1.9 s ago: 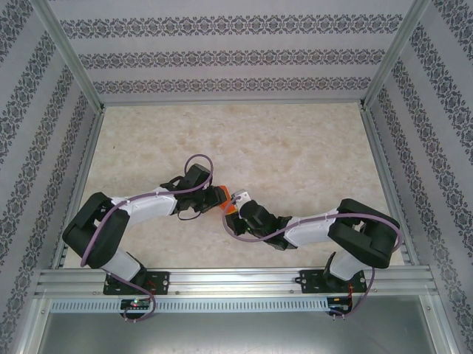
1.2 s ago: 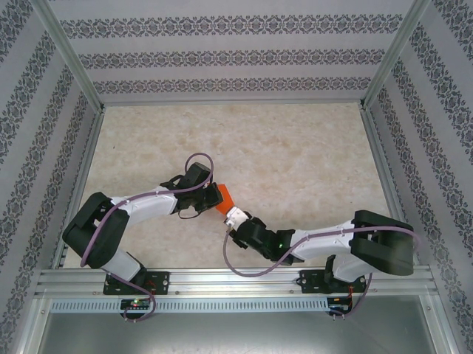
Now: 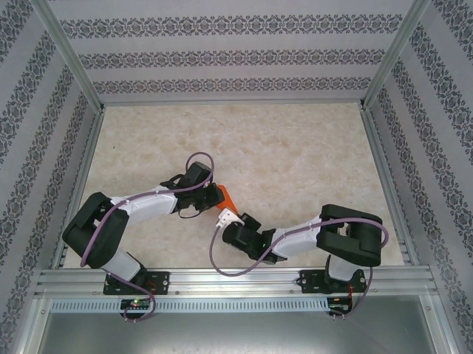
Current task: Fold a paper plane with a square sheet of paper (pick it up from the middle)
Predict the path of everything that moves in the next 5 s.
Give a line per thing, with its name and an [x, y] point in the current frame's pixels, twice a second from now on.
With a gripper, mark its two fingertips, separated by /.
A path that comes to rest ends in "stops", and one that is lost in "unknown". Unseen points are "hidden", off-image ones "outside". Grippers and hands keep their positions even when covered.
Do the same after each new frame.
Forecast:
robot's left gripper: [219, 201]/[222, 199] [202, 193]/[216, 186] [204, 202]/[214, 198] [212, 204]/[221, 200] [219, 200]/[228, 196] stops
robot's right gripper: [234, 219]/[234, 219] [227, 218]/[227, 218] [222, 220]/[222, 220] [223, 218]/[223, 218] [223, 218]/[223, 218] [224, 216]/[227, 218] [229, 219]/[229, 219] [229, 217]/[233, 219] [231, 220]/[237, 221] [224, 216]/[232, 217] [227, 218]/[234, 218]

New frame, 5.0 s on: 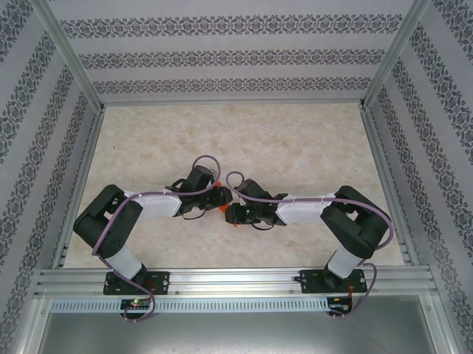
robot's right gripper: [227, 218]/[234, 218] [231, 218]/[234, 218] [233, 218]/[234, 218] [229, 211]/[229, 211] [230, 216]/[230, 216] [232, 218]/[232, 219] [229, 219]/[229, 219] [232, 224]/[232, 224] [238, 226]/[238, 226] [225, 213]/[226, 214] [228, 216]/[228, 216]

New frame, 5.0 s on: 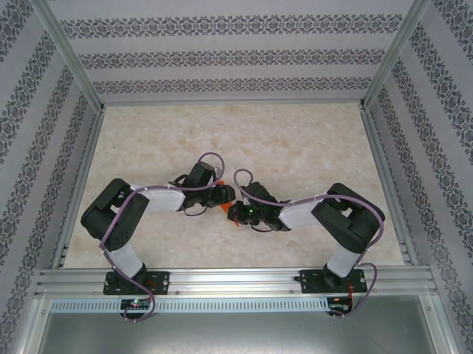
robot's left gripper: [225, 200]/[234, 197] [223, 189]/[231, 187] [221, 198]/[227, 197] [220, 197]/[226, 196] [216, 189]/[221, 187] [206, 180]/[212, 178] [201, 169]/[207, 166] [219, 191]/[221, 190] stops
robot's right gripper: [228, 216]/[228, 216] [225, 215]/[225, 215] [225, 215]/[225, 215] [226, 216]/[226, 216] [226, 216]/[226, 216] [226, 216]/[226, 216] [226, 216]/[226, 216] [226, 216]/[226, 216] [226, 214]/[226, 214] [219, 206]/[219, 206] [227, 213]/[227, 213]

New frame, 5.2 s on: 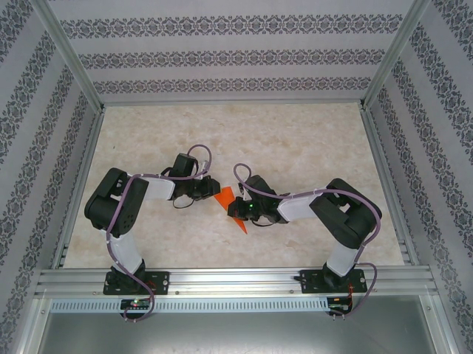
robot's left gripper: [219, 192]/[221, 191] [208, 184]/[212, 183] [219, 201]/[222, 200] [223, 200]/[224, 200] [226, 199]/[226, 199] [225, 199]/[226, 199] [224, 198]/[225, 198] [221, 192]/[225, 191] [205, 195]/[220, 193] [210, 195]/[233, 193] [215, 197]/[235, 197]
robot's right gripper: [228, 214]/[228, 214] [226, 214]/[226, 214] [221, 212]/[221, 212] [222, 212]/[222, 212] [228, 216]/[228, 216] [235, 226]/[235, 226] [245, 235]/[245, 235] [260, 212]/[265, 214] [261, 204]/[268, 206] stops

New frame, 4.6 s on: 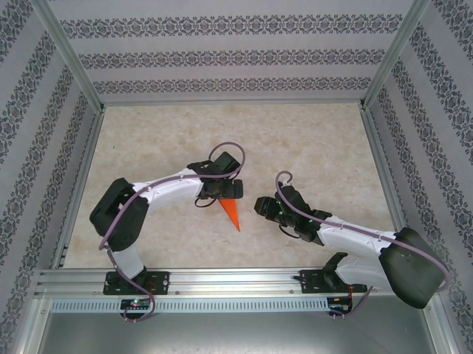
orange paper: [228, 201] [228, 201] [227, 202] [225, 203] [225, 203] [225, 203] [225, 203] [225, 202] [225, 202] [229, 197] [235, 190]
robot's left gripper: [213, 194]/[236, 192] [216, 197]/[233, 197] [213, 199]/[222, 199] [209, 205]/[211, 205] [210, 205]/[212, 205] [210, 205]/[211, 205] [210, 205]/[212, 206] [210, 206]/[212, 206] [209, 206]/[211, 206] [203, 192]/[214, 191] [195, 195]/[206, 194]
robot's right gripper: [257, 204]/[265, 207] [258, 206]/[267, 209] [254, 208]/[263, 211] [233, 207]/[241, 209] [226, 210]/[233, 211] [226, 207]/[236, 207] [223, 211]/[232, 212] [224, 216]/[230, 215] [227, 213]/[228, 213] [243, 199]/[244, 199] [245, 199]/[248, 199]

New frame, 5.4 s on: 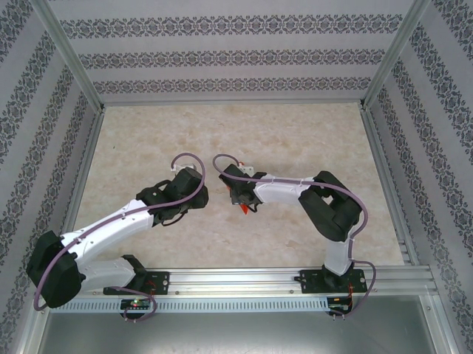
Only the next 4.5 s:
robot's left gripper: [192, 195]/[203, 194] [187, 192]/[197, 191] [183, 189]/[194, 187] [168, 185]/[185, 182] [143, 184]/[171, 177] [121, 182]/[149, 171] [117, 173]/[145, 165] [132, 170]/[158, 168] [138, 164]/[164, 163] [139, 164]/[165, 163]
robot's right gripper: [241, 196]/[245, 196] [241, 195]/[244, 195] [243, 190]/[253, 190] [288, 165]/[315, 170] [328, 171]/[356, 178] [315, 162]/[340, 164] [313, 155]/[338, 157] stops

